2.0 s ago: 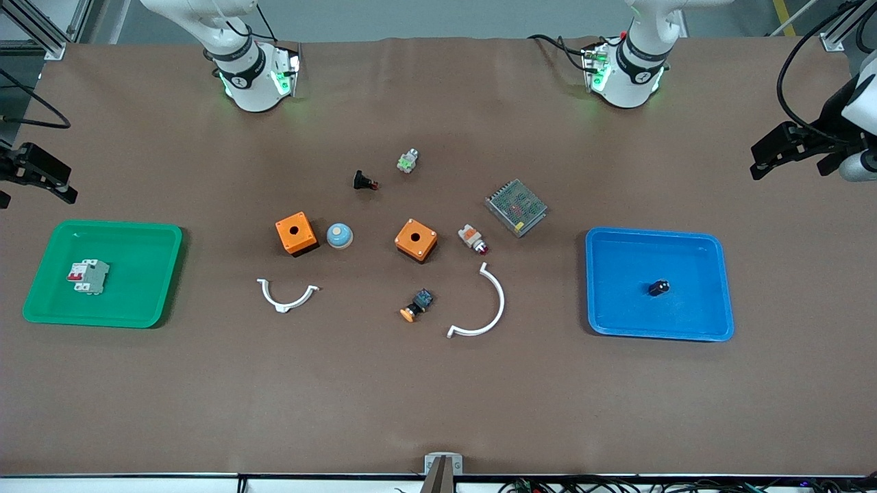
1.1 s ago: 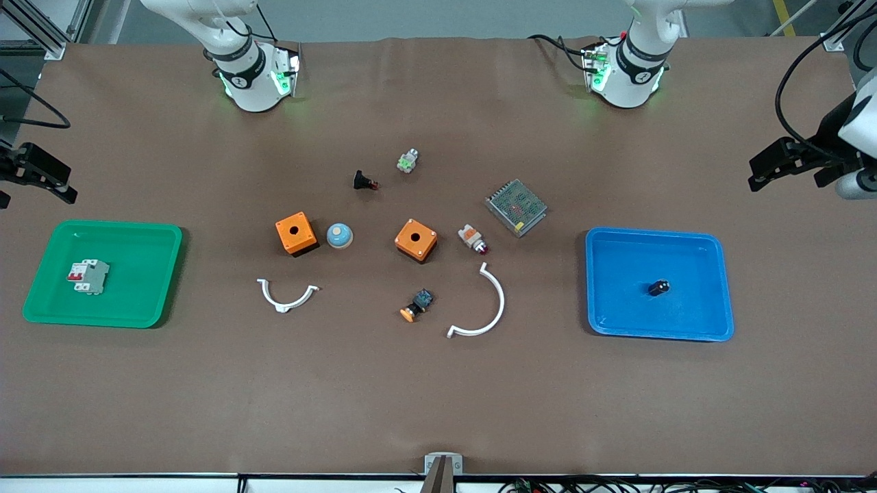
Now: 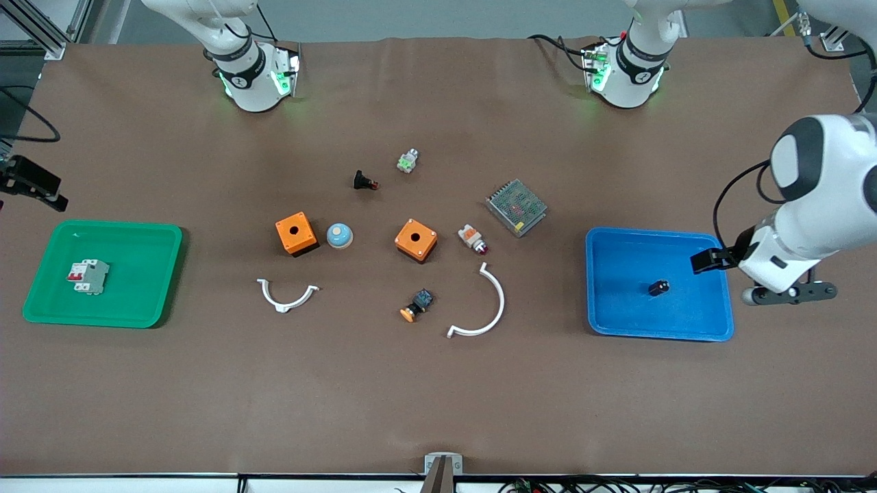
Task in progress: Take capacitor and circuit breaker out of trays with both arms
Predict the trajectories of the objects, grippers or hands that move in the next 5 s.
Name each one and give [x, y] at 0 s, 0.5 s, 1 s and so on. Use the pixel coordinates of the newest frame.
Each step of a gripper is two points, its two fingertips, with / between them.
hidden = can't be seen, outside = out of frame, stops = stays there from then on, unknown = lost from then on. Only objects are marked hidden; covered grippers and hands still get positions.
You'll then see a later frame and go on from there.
small black capacitor: [659, 288] [659, 288] [659, 288] [659, 288] [657, 288] [637, 289] [583, 291] [529, 293] [488, 293] [466, 289] hidden
robot's left gripper: [698, 270]/[743, 265] [674, 276]/[709, 273] [658, 286]/[686, 283] [653, 287]/[675, 285] [656, 290]/[669, 289] [634, 294]/[648, 292] [581, 295]/[594, 290] [517, 303]/[529, 297] [487, 303]/[499, 297] [469, 294]/[481, 288] [465, 289]/[477, 283]
robot's right gripper: [3, 208]/[63, 206] outside/[44, 228] [18, 233]/[64, 239] outside/[54, 249] outside/[23, 249] outside/[21, 258] [13, 280]/[58, 277] [33, 282]/[74, 279] [53, 284]/[91, 282] [56, 281]/[93, 278] [58, 278]/[94, 277]

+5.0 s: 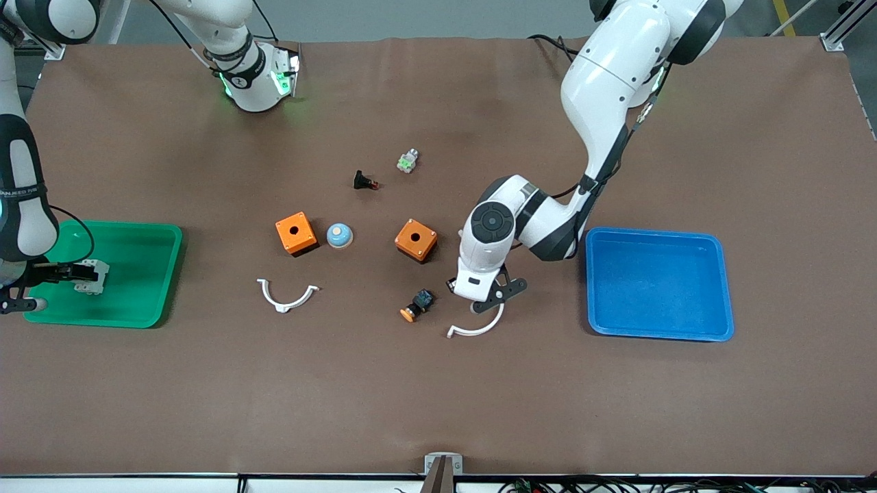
white circuit breaker with red switch: [89, 277] [89, 277] [89, 277] [89, 278] [82, 284] [132, 287] [217, 287] [280, 289] [304, 291] [328, 294] [342, 294]
robot's left gripper: [465, 289]/[477, 283] [466, 300]/[490, 286] [505, 311]/[541, 289] [588, 309]/[633, 289] [672, 303]/[723, 284] [729, 268]/[787, 250] [777, 209]/[837, 198] [778, 179]/[834, 170] [762, 169]/[818, 162] [748, 168]/[804, 162] [739, 166]/[797, 162]
robot's right gripper: [58, 278]/[94, 277] [68, 277]/[96, 275] [77, 275]/[95, 274] [79, 275]/[94, 274] [63, 282]/[80, 280] [118, 296]/[137, 297] [218, 294]/[236, 296] [273, 286]/[290, 289] [301, 294]/[317, 298] [323, 291]/[338, 295] [341, 290]/[356, 294]

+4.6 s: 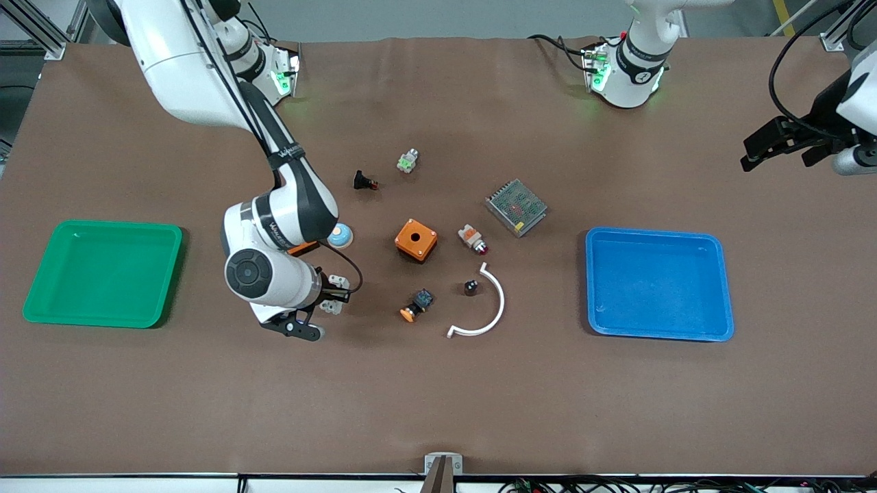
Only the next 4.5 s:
white circuit breaker with red switch: [333, 294] [344, 294] [355, 293] stops
robot's right gripper: [326, 290]/[341, 294] [343, 290]/[358, 294] [351, 289]/[365, 292] [333, 286]/[366, 294] [244, 269]/[289, 277] [121, 212]/[173, 214] [68, 179]/[122, 177] [58, 174]/[112, 172] [29, 173]/[86, 168] [16, 172]/[76, 169]

